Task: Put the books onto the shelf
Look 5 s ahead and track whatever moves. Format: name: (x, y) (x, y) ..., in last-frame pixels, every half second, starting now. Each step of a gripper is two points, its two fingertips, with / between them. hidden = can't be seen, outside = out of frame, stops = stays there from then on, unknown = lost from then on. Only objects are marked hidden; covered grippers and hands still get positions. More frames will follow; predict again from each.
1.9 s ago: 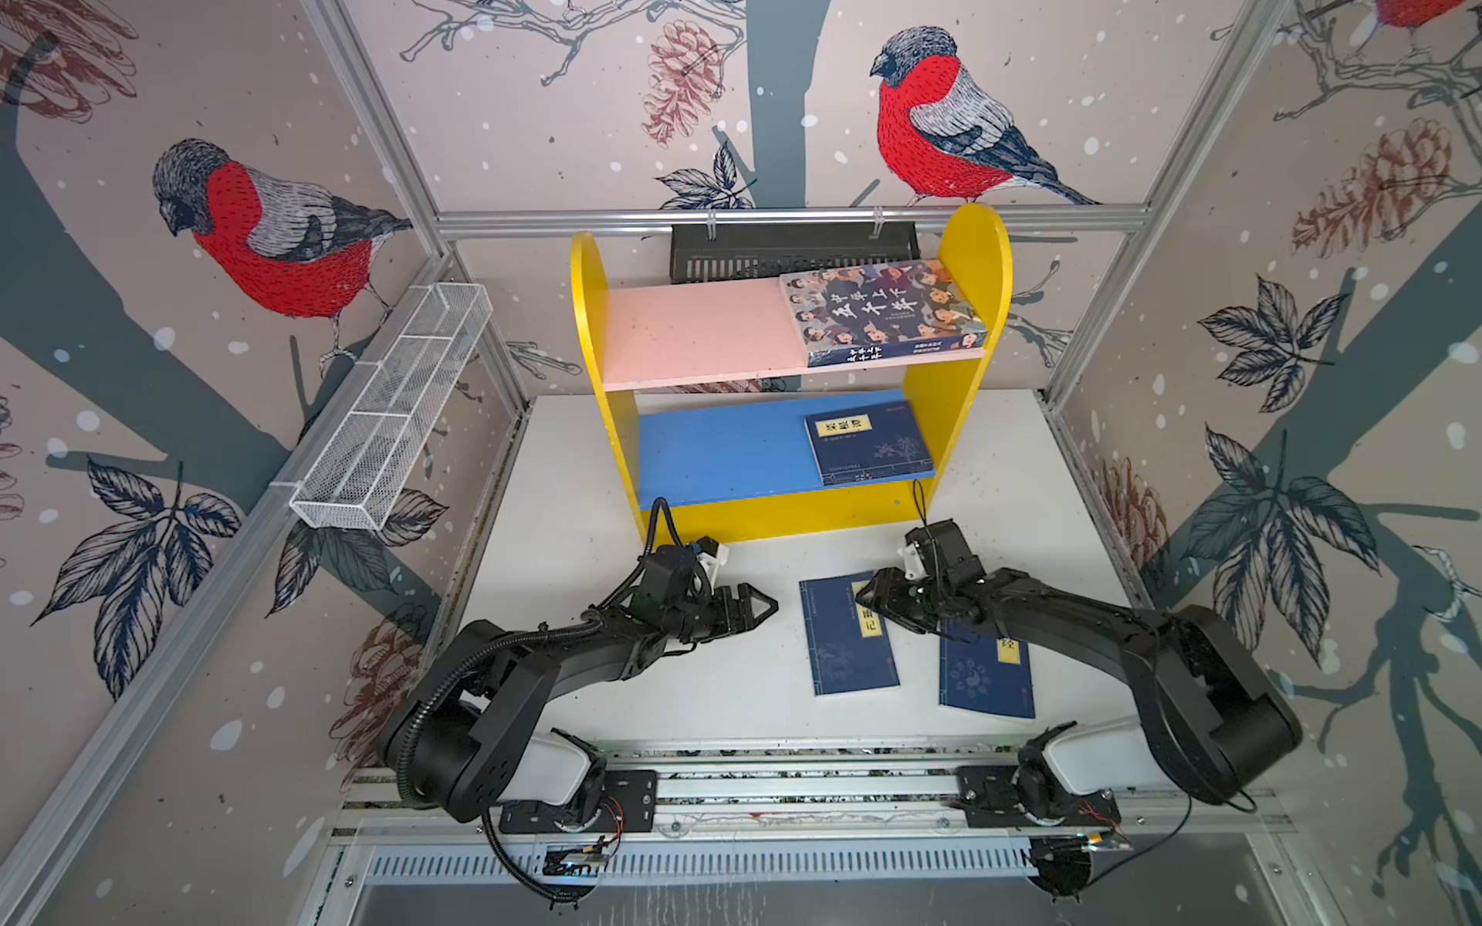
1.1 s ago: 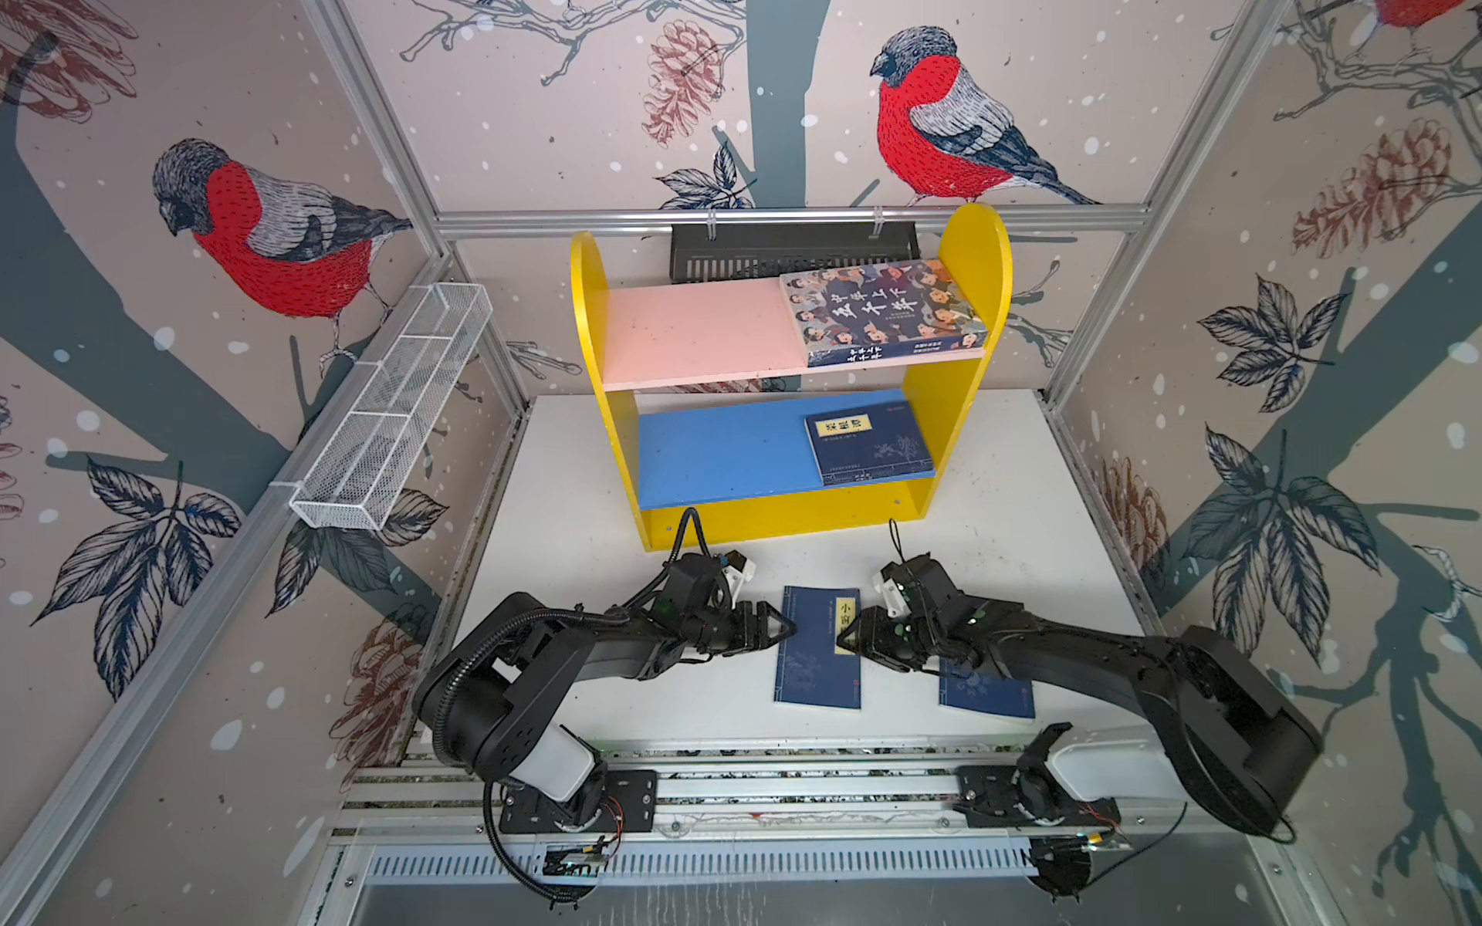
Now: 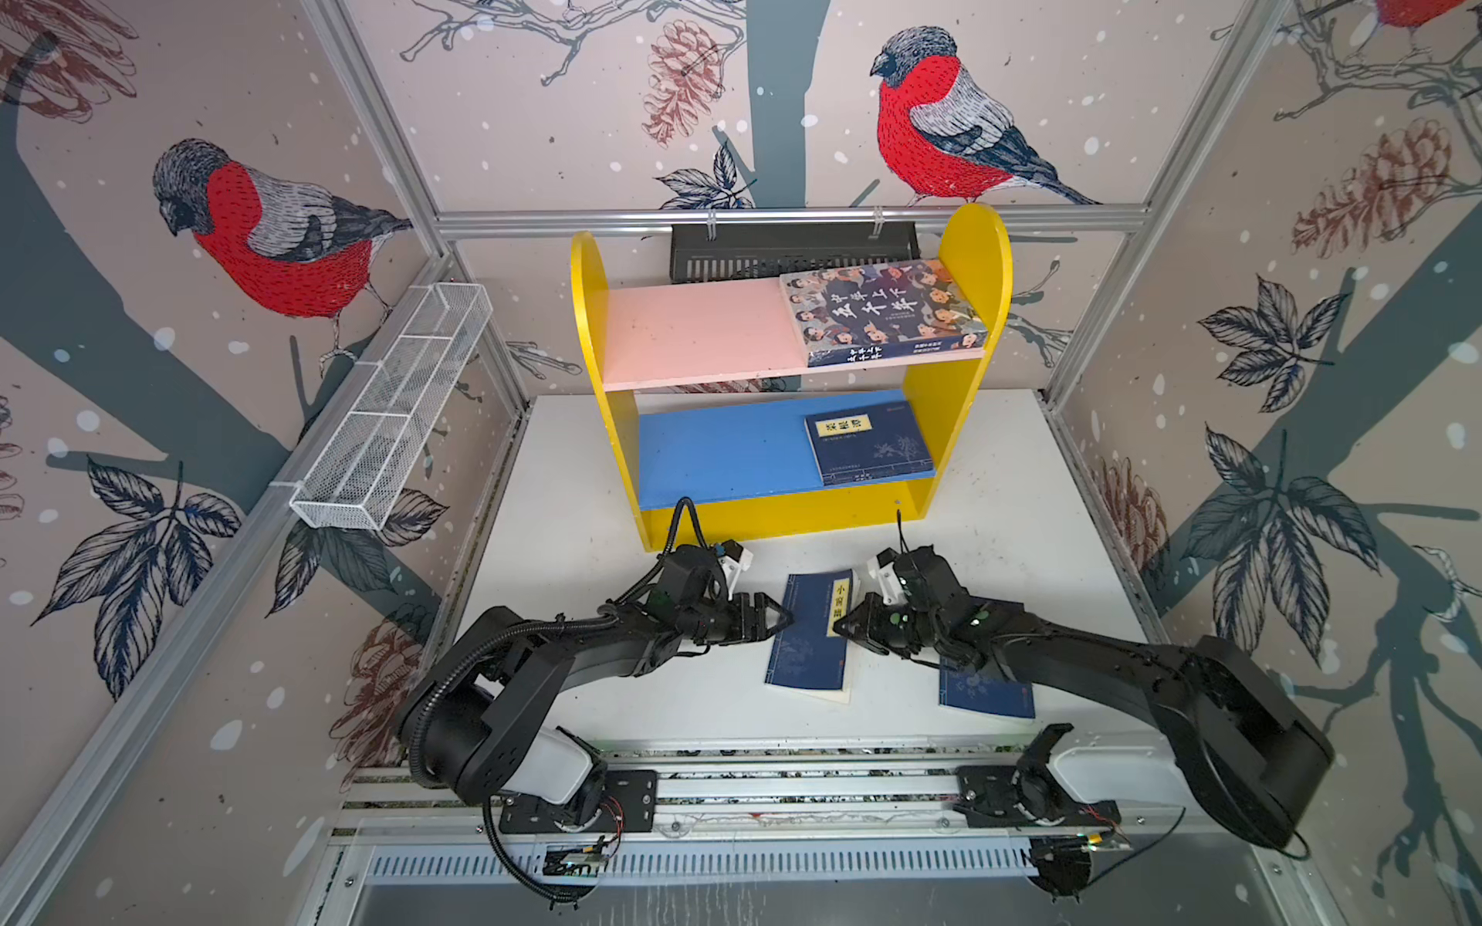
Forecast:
dark blue book with yellow label: (811, 630) (817, 597) (811, 607) (804, 597) (808, 558) (790, 520) (783, 495) (781, 491) (779, 491) (774, 494) (794, 495)
robot's left gripper: (765, 623)/(792, 619) (757, 610)/(781, 603) (775, 605)/(788, 596) (786, 591)/(787, 590) (790, 556)/(792, 556) (782, 519)/(784, 518) (763, 492)/(764, 491) (761, 493)/(762, 491) (759, 491)/(760, 489) (753, 500)/(754, 498) (737, 524)/(750, 521)
robot's right gripper: (833, 623)/(834, 624) (837, 593)/(838, 594) (834, 601)/(835, 601) (830, 584)/(842, 592) (865, 573)/(880, 587) (868, 570)/(877, 583) (831, 585)/(840, 596) (799, 555)/(804, 565) (778, 529)/(782, 538) (780, 531)/(780, 531) (808, 533)/(809, 533)

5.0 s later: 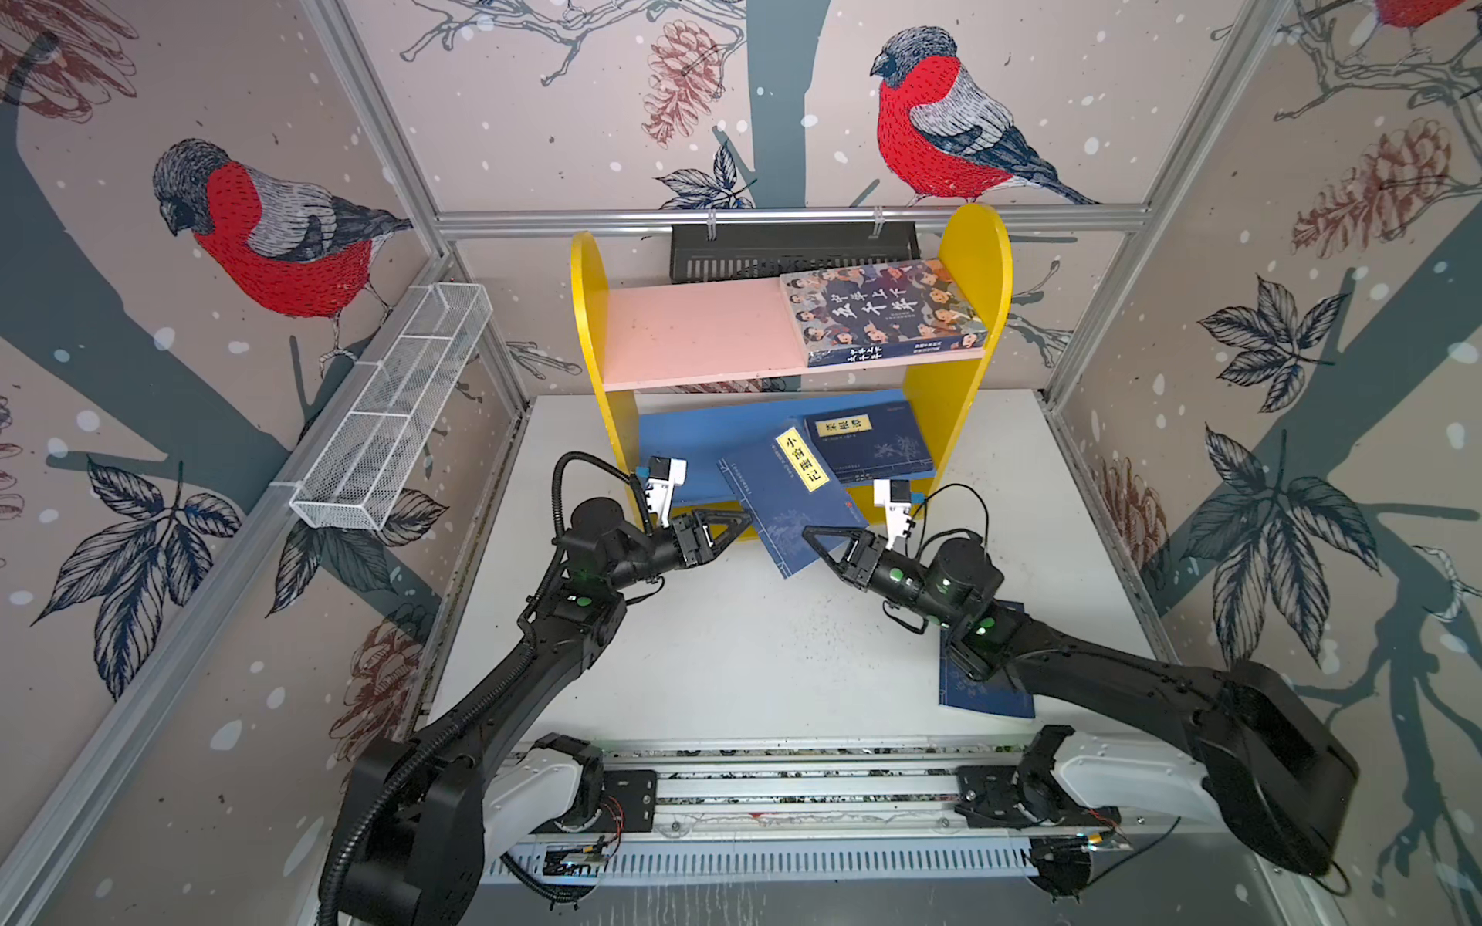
dark blue book with yellow label: (794, 495) (808, 556) (811, 590) (798, 585) (794, 545) (790, 504) (791, 491) (785, 491) (782, 492) (781, 493) (857, 459)
robot's left gripper: (737, 522)/(750, 518) (738, 549)/(751, 552) (747, 570)/(751, 573) (756, 579)/(756, 579) (757, 538)/(757, 538) (755, 501)/(756, 499) (755, 493)/(755, 491) (752, 497)/(752, 495) (748, 498)/(748, 496) (747, 504)/(747, 502) (721, 516)/(724, 499)
robot's right gripper: (806, 531)/(806, 532) (834, 578)/(834, 578) (843, 615)/(843, 614) (829, 610)/(830, 609) (853, 551)/(865, 555) (886, 534)/(894, 547) (838, 550)/(845, 560) (810, 533)/(815, 541) (808, 523)/(811, 529) (812, 519)/(813, 520) (871, 486)/(871, 487)

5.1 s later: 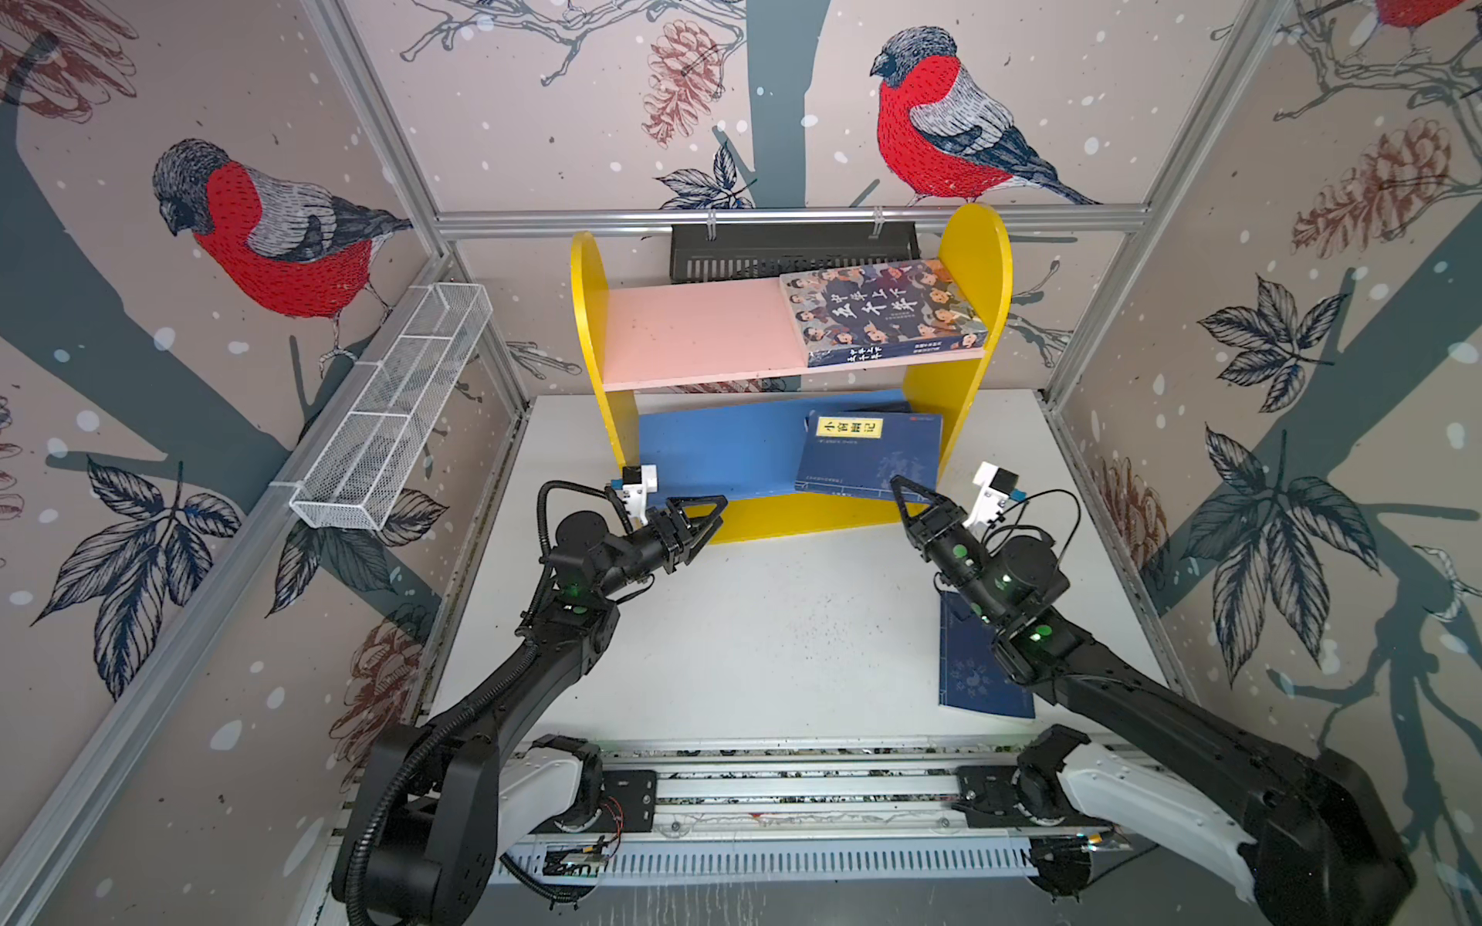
dark blue book with yellow label: (868, 454) (863, 460) (827, 488) (830, 488) (840, 482) (858, 471) (873, 458) stops
robot's left gripper: (720, 517)/(724, 501) (749, 511)/(753, 496) (775, 507)/(775, 492) (785, 486)/(785, 484) (798, 479)/(798, 476) (788, 485)/(787, 480) (772, 490)/(772, 482) (757, 497)/(759, 490) (753, 504)/(756, 498) stops
robot's right gripper: (894, 480)/(894, 481) (883, 481)/(884, 482) (859, 503)/(859, 504) (859, 503)/(859, 506) (849, 509)/(849, 512) (862, 501)/(862, 502) (879, 486)/(879, 487) (884, 478)/(884, 480) (870, 471)/(870, 473) stops

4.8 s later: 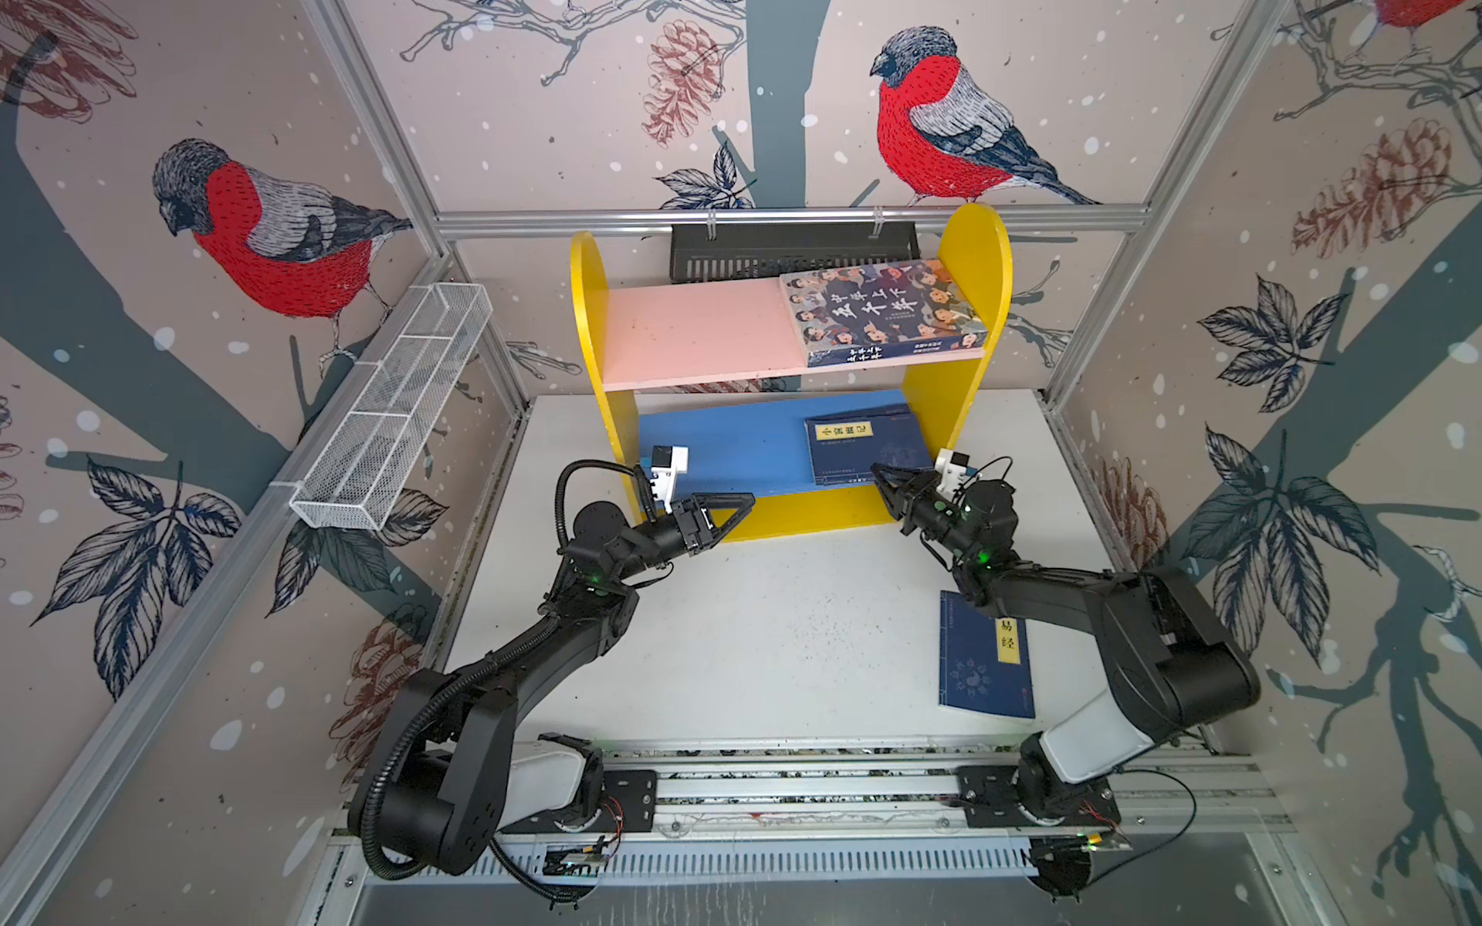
robot's left gripper: (749, 505)/(752, 498) (747, 507)/(751, 501) (745, 510)/(749, 503) (744, 510)/(747, 504) (744, 511)/(747, 504) (742, 513)/(746, 506) (742, 515)/(746, 507) (741, 515)/(745, 507) (742, 512)/(747, 505) (773, 511)/(784, 509) (802, 513)/(803, 513)
robot's right gripper: (875, 467)/(875, 470) (878, 463)/(876, 479) (883, 472)/(881, 480) (880, 468)/(879, 471) (881, 463)/(880, 474) (884, 466)/(883, 482) (884, 477)/(884, 487) (883, 475)/(883, 477) (884, 473)/(883, 475) (887, 466)/(886, 478) (912, 488)/(912, 495)

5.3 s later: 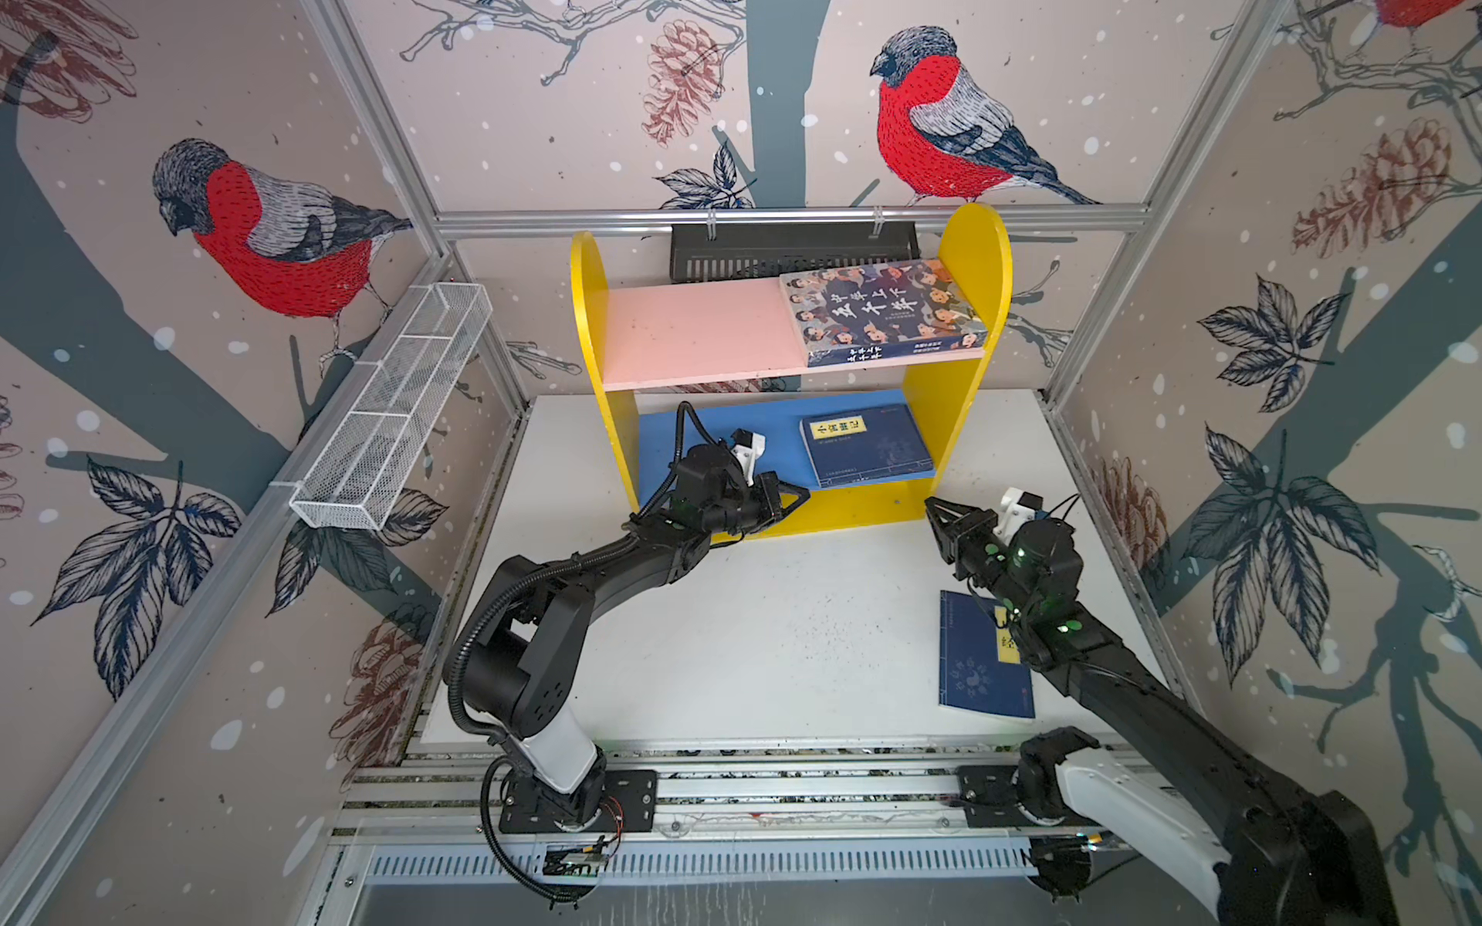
robot's left gripper: (808, 494)/(809, 494) (815, 482)/(815, 481) (819, 477)/(820, 476) (818, 475)/(819, 475) (814, 469)/(815, 469) (807, 468)/(808, 467) (815, 458)/(815, 458) (808, 455)/(808, 455) stops
robot's right gripper: (928, 500)/(928, 507) (933, 510)/(933, 516) (934, 510)/(934, 516) (930, 512)/(931, 519) (912, 502)/(912, 506) (905, 486)/(905, 490) (898, 477)/(899, 481) stops

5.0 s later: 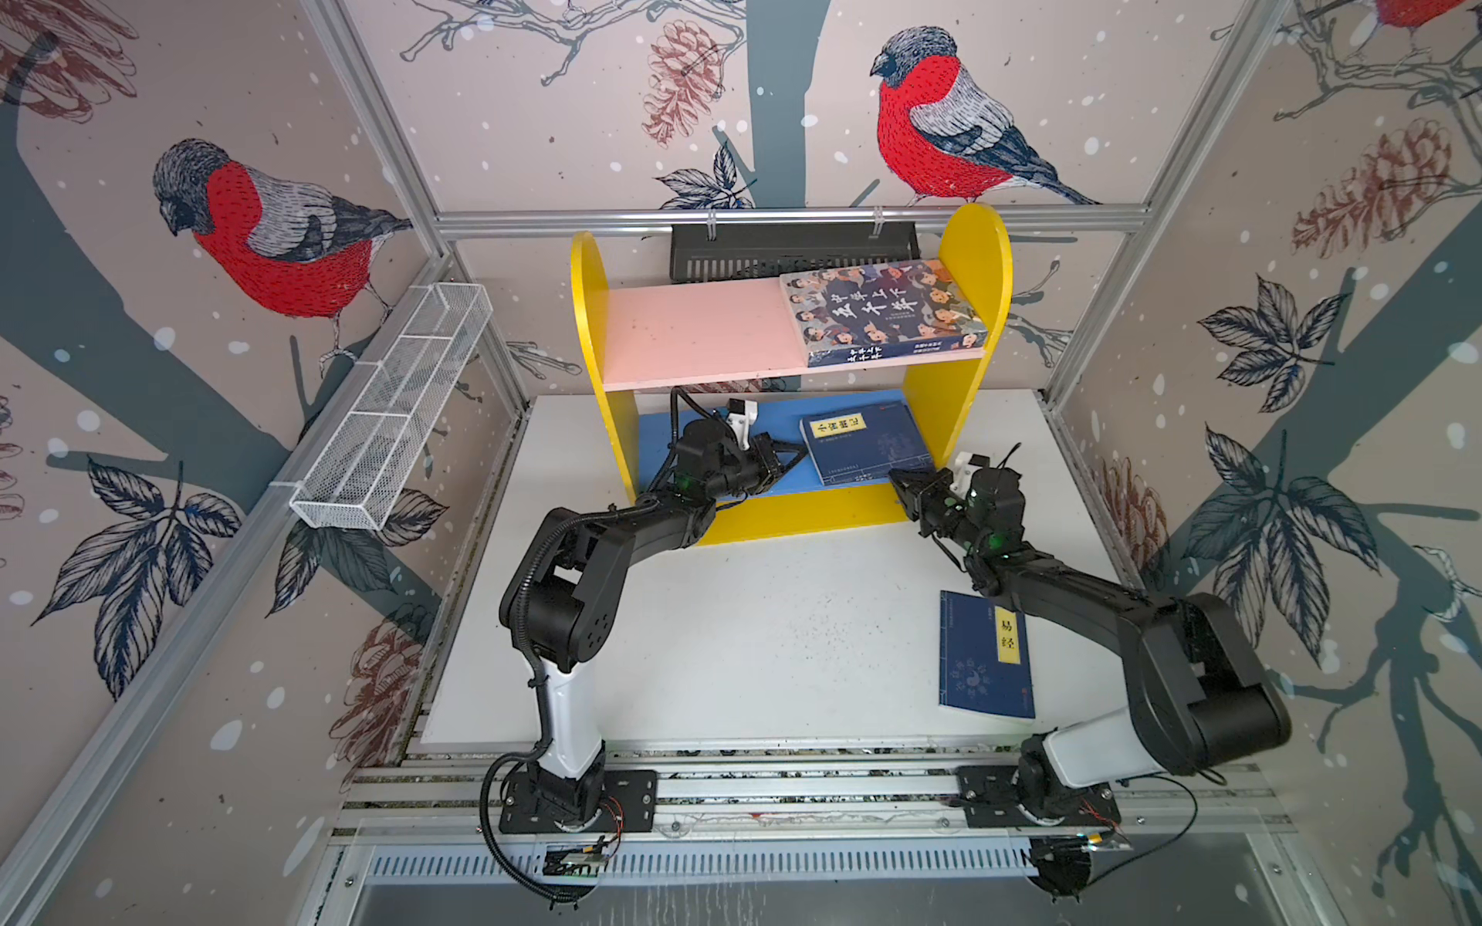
robot's left gripper: (805, 450)/(806, 450) (810, 449)/(810, 449) (804, 450)/(805, 450) (809, 454)/(809, 454) (808, 457)/(809, 457) (815, 455)/(815, 455) (812, 457)/(812, 457) (806, 457)/(806, 457) (799, 461)/(799, 461) (794, 523)/(802, 519) (783, 554)/(798, 551)
robot's right gripper: (893, 469)/(894, 473) (894, 469)/(895, 472) (895, 469)/(895, 472) (896, 467)/(896, 471) (896, 466)/(896, 469) (897, 465)/(897, 468) (886, 472)/(886, 475) (875, 471)/(876, 474) (886, 476)/(888, 487) (979, 536)/(997, 570) (1007, 602)/(1029, 643)

